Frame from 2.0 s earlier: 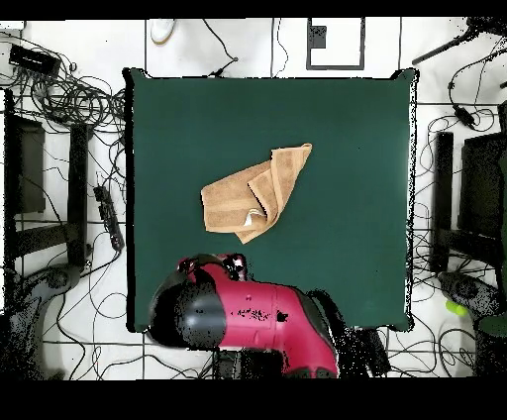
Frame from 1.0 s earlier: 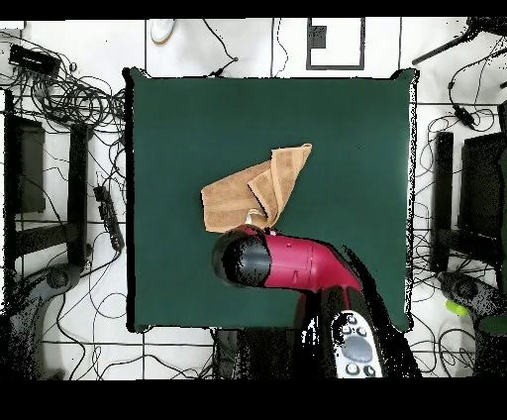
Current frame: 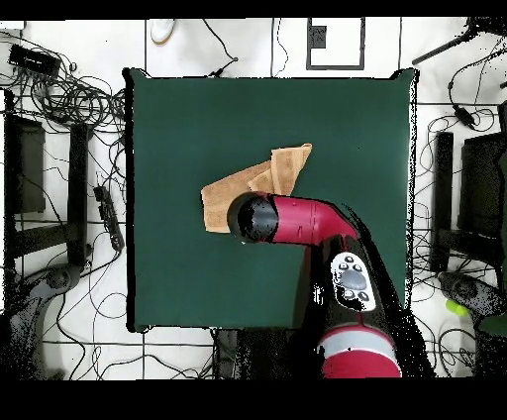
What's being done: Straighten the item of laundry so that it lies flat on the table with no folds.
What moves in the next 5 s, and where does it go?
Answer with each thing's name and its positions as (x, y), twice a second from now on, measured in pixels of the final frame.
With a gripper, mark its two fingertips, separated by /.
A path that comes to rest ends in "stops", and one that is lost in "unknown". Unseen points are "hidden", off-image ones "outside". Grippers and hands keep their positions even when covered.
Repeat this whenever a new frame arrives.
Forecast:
gripper: (255, 212)/(271, 211) (262, 190)/(278, 189) (271, 166)/(287, 165) (275, 153)/(290, 151) (273, 145)/(287, 141) (274, 145)/(287, 140) (275, 141)/(287, 135) (279, 136)/(290, 129) (278, 139)/(290, 133) (275, 150)/(287, 145) (270, 162)/(282, 158)

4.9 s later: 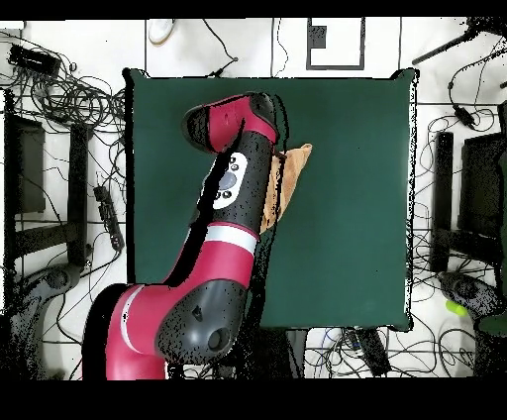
gripper: (269, 163)/(282, 159) (269, 164)/(282, 160) (271, 161)/(283, 157) (278, 154)/(290, 149) (289, 151)/(289, 151) (291, 152)/(291, 152) (289, 149)/(301, 144) (286, 149)/(299, 144) (281, 149)/(294, 144) (278, 151)/(290, 147) (273, 155)/(286, 151)

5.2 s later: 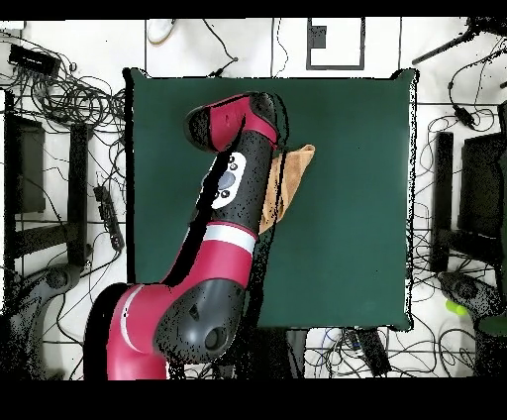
gripper: (273, 156)/(286, 151) (276, 156)/(288, 152) (281, 158)/(293, 153) (281, 158)/(293, 153) (281, 158)/(293, 153) (282, 156)/(294, 151) (285, 153)/(297, 147) (289, 154)/(302, 149) (290, 156)/(302, 151) (286, 159)/(299, 154) (275, 160)/(288, 156)

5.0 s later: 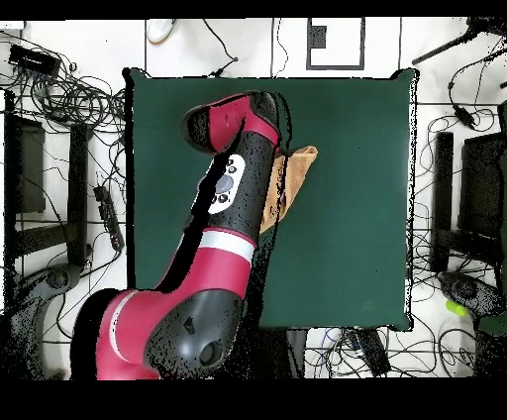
gripper: (275, 160)/(288, 156) (275, 162)/(287, 158) (275, 163)/(288, 158) (280, 162)/(292, 158) (293, 160)/(305, 154) (296, 157)/(307, 151) (299, 160)/(311, 154) (303, 158)/(303, 158) (303, 158)/(303, 158) (301, 160)/(301, 160) (297, 161)/(297, 161)

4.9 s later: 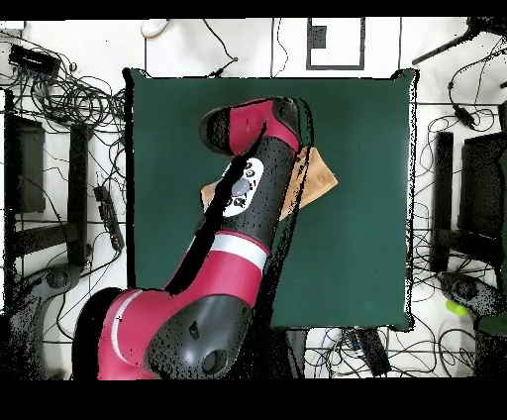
gripper: (297, 161)/(297, 161) (292, 160)/(292, 160) (284, 164)/(297, 161) (279, 166)/(293, 164) (272, 168)/(286, 168) (274, 169)/(287, 169) (274, 170)/(287, 170) (274, 170)/(287, 170) (274, 170)/(287, 169) (281, 168)/(281, 168) (279, 164)/(283, 164)

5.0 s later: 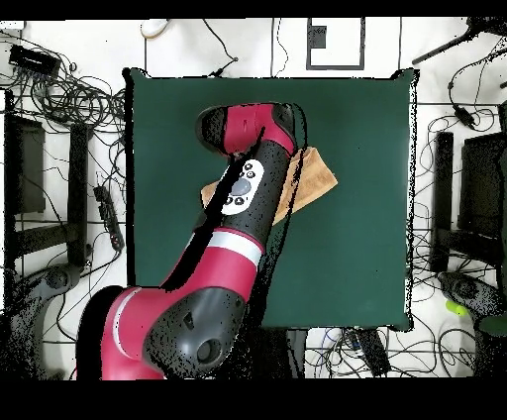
gripper: (279, 164)/(283, 164) (275, 161)/(289, 160) (279, 156)/(292, 155) (284, 151)/(297, 149) (295, 143)/(308, 140) (295, 144)/(309, 141) (296, 148)/(310, 145) (299, 162)/(313, 160) (303, 163)/(316, 161) (304, 159)/(318, 157) (305, 159)/(318, 158)

